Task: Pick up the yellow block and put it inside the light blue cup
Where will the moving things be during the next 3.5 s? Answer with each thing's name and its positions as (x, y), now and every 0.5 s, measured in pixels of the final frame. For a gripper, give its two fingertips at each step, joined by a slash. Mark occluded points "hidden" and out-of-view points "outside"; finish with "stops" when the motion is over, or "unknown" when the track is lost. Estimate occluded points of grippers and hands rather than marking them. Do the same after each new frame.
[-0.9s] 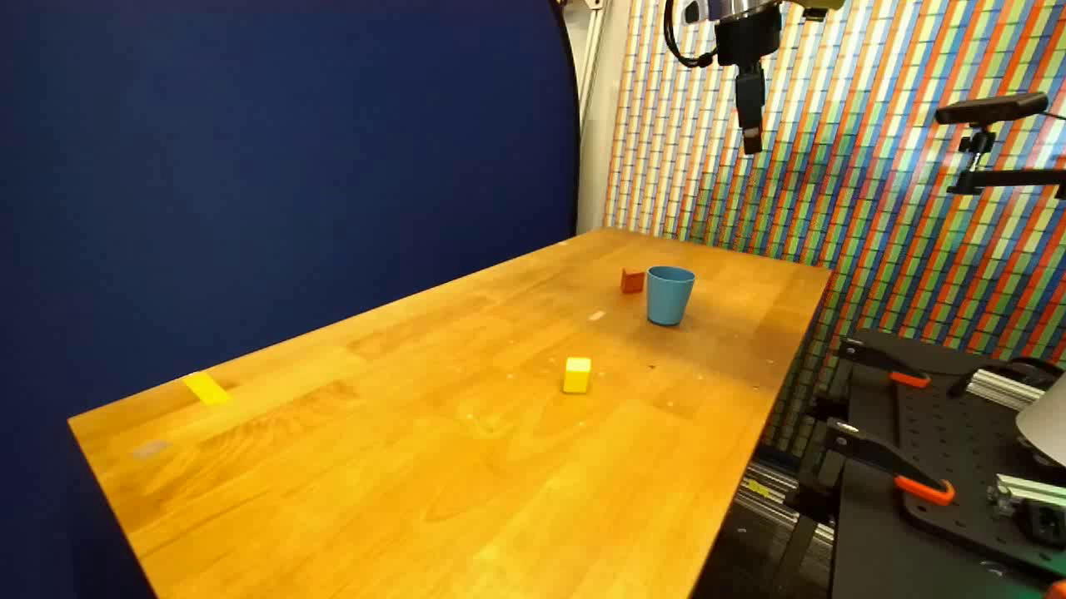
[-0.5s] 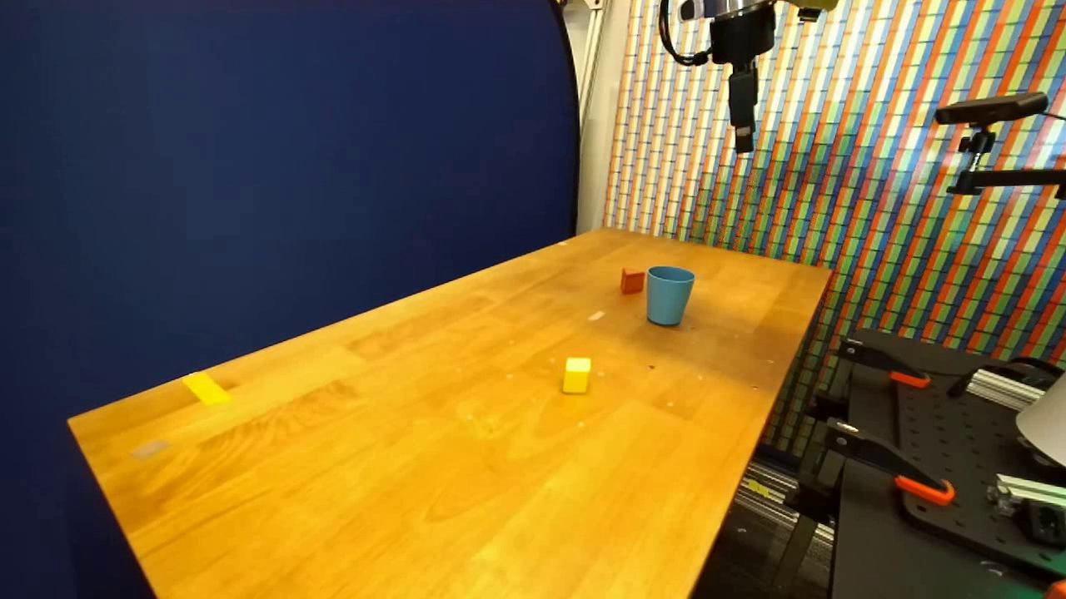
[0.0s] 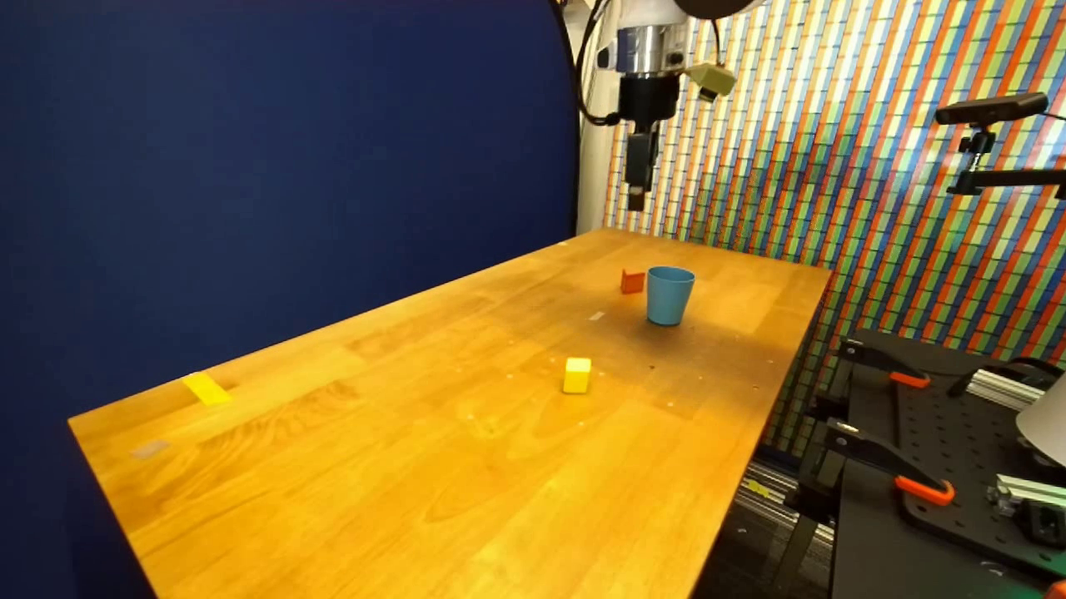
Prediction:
yellow block: (576, 374) (576, 374) (576, 374) (576, 374) (574, 376) (576, 368) (618, 295) (651, 240)
gripper: (644, 191)/(637, 210) (569, 265)/(560, 282) (569, 309)/(554, 325) (577, 343)/(555, 363) (584, 375)/(561, 396) (583, 378)/(570, 387) (626, 303)/(611, 308) (659, 250)/(642, 253)

